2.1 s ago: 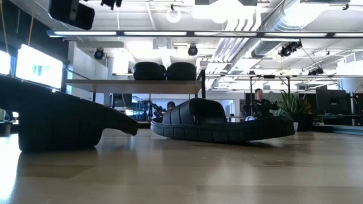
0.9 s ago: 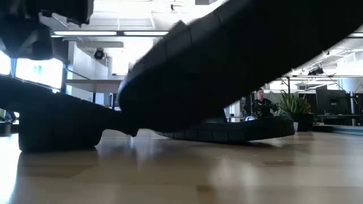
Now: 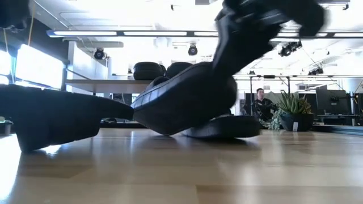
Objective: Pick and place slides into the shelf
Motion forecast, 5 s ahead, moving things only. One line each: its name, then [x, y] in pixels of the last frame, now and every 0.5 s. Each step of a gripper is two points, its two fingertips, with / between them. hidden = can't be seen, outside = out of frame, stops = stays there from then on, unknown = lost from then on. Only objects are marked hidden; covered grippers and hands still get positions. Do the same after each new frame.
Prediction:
black slide sandal: [217, 121] [214, 121] [214, 121] [214, 121] [214, 121] [214, 121] [214, 121] [214, 121] [214, 121] [213, 121] [193, 121]
black slide sandal: [184, 99] [163, 99] [154, 102] [150, 102] [150, 120] [150, 120] [150, 120] [150, 120] [150, 120] [150, 120] [143, 120]
robot's right gripper: [209, 85]/[209, 84] [173, 86]/[174, 86] [158, 87]/[160, 86] [154, 88]/[162, 87] [149, 86]/[157, 89] [190, 38]/[192, 42] [251, 36]/[251, 36] [284, 105]/[284, 105] [242, 124]/[242, 124] [230, 123]/[230, 123] [208, 125]/[208, 125]

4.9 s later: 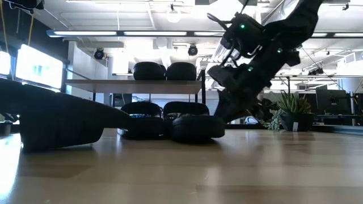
black slide sandal: [194, 121] [189, 121] [189, 121] [188, 121] [185, 121] [182, 121] stops
black slide sandal: [143, 120] [141, 121] [141, 121] [140, 121] [137, 121] [135, 121] stops
robot's left gripper: outside outside outside outside outside outside outside outside [81, 77]/[85, 73] [86, 97]/[87, 96] [103, 116]/[103, 116]
robot's right gripper: [211, 126]/[211, 126] [211, 124]/[211, 124] [247, 84]/[247, 84] [216, 135]/[216, 135] [181, 126]/[181, 126] [181, 125]/[181, 125] [183, 126]/[183, 126] [179, 112]/[179, 112] [164, 92]/[164, 92] [153, 112]/[153, 112] [156, 120]/[156, 120]

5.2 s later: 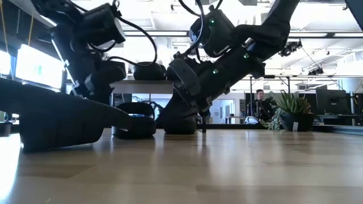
black slide sandal: [134, 121] [141, 120] [145, 120] [148, 120] stops
robot's left gripper: [110, 117]/[110, 117] [118, 119]/[118, 119] [122, 119]/[122, 119] [128, 120]/[128, 120] [123, 111]/[123, 111] [111, 106]/[111, 106] [120, 120]/[120, 120] [122, 123]/[122, 123] [131, 120]/[131, 120] [132, 119]/[132, 119] [124, 117]/[124, 117]

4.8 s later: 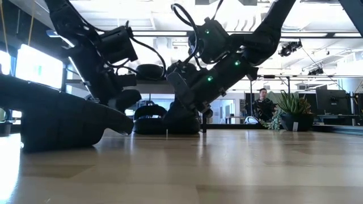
robot's left gripper: [125, 122]/[125, 122] [113, 100]/[113, 100] [98, 94]/[98, 94] [99, 93]/[99, 93] [99, 93]/[99, 93] [92, 43]/[92, 43] outside outside outside outside outside
robot's right gripper: [164, 123]/[164, 123] [147, 108]/[147, 108] [140, 117]/[140, 117] [145, 122]/[145, 122] [140, 122]/[140, 122] [132, 94]/[132, 94] [159, 44]/[159, 44] [211, 23]/[211, 23] [219, 21]/[219, 21] stops

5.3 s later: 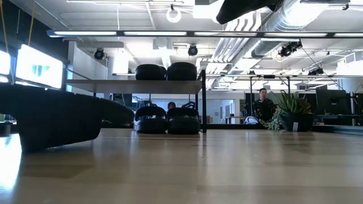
black slide sandal: [61, 114] [67, 109] [71, 108] [73, 109] [73, 109] [73, 109] [74, 104] [79, 90] [83, 76] [144, 46] [273, 15]
robot's right gripper: [219, 22]/[219, 22] [217, 21]/[217, 21] [217, 20]/[217, 20] [217, 21]/[217, 21] [218, 21]/[218, 21] [217, 21]/[217, 21] [217, 21]/[217, 21] [216, 20]/[216, 20] [215, 19]/[215, 19] outside outside

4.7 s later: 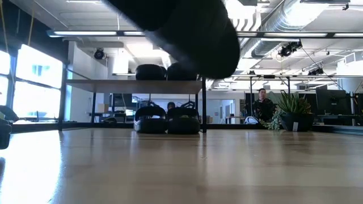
black slide sandal: [183, 29] [333, 6] hidden hidden hidden hidden hidden [295, 3] [282, 4] [268, 5] [255, 6]
robot's left gripper: outside outside outside outside outside outside outside outside outside outside [171, 3]/outside
robot's right gripper: outside outside outside outside outside outside outside outside outside outside/[313, 0] outside

